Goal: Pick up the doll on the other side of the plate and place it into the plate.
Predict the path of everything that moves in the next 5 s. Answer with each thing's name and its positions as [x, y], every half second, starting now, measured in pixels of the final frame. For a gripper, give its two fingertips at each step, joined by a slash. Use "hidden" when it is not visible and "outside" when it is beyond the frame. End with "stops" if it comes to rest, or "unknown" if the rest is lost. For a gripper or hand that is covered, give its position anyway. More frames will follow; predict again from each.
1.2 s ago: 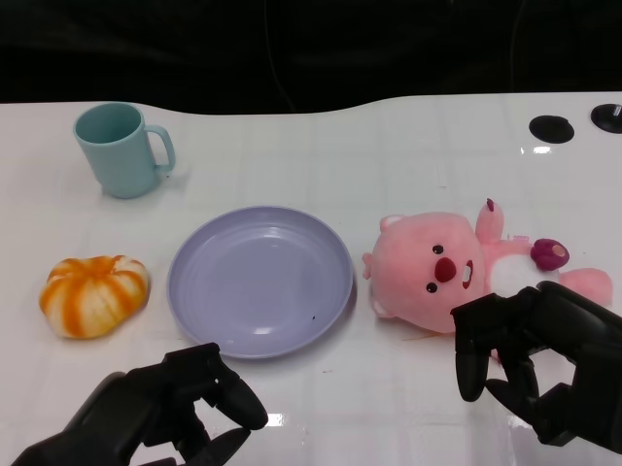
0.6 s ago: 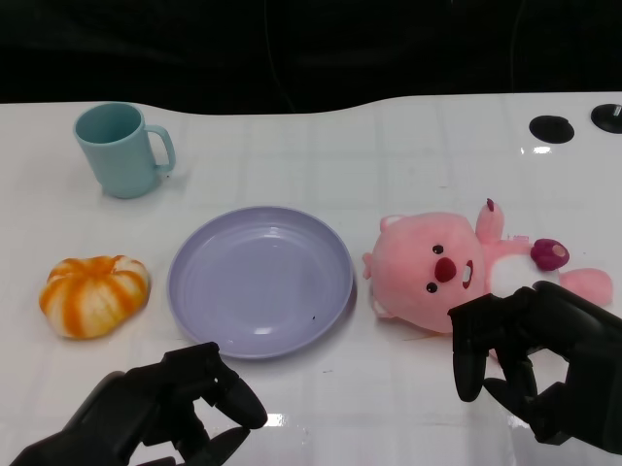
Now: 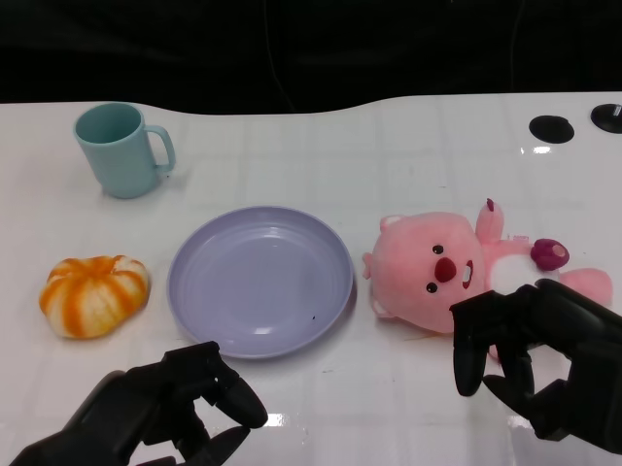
pink plush doll: [474, 276] [474, 276] [474, 276] [474, 276] [470, 267] [467, 257] [462, 251] [458, 243] [437, 214] [346, 199] [282, 215]
left gripper: [249, 428]/[263, 422] [249, 428]/[264, 423] [250, 430]/[264, 424] [249, 428]/[264, 422] [248, 431]/[263, 426] [250, 437]/[265, 432] [251, 442]/[267, 436] [248, 440]/[264, 435] [245, 441]/[261, 435] [251, 451]/[266, 446] [257, 455]/[272, 450]
right gripper: [484, 378]/[466, 393] [473, 340]/[437, 275] [501, 307]/[500, 196] [507, 309]/[515, 239] [501, 297]/[500, 245] [494, 286]/[491, 235] [492, 280]/[481, 228] [492, 270]/[477, 216] [475, 242]/[461, 181] [390, 224]/[369, 160] [336, 231]/[308, 165]

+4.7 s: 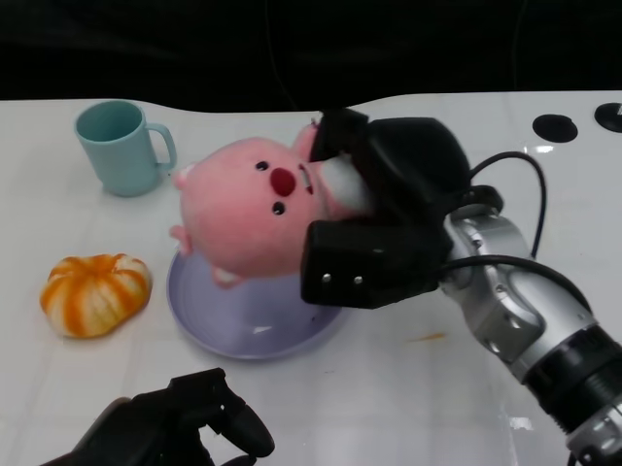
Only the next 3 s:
pink plush doll: [294, 200] [274, 225] [254, 250] [234, 275] stops
left gripper: [255, 456]/[270, 451] [258, 455]/[274, 450] [261, 453]/[277, 448] [264, 451]/[281, 446] [269, 450]/[286, 444] [266, 440]/[281, 435] [256, 435]/[271, 429]
right gripper: [340, 221]/[316, 158] [332, 238]/[303, 169] [325, 254]/[291, 180] [317, 271]/[278, 191] [370, 294]/[341, 244] [466, 340]/[435, 329] [514, 376]/[494, 389]

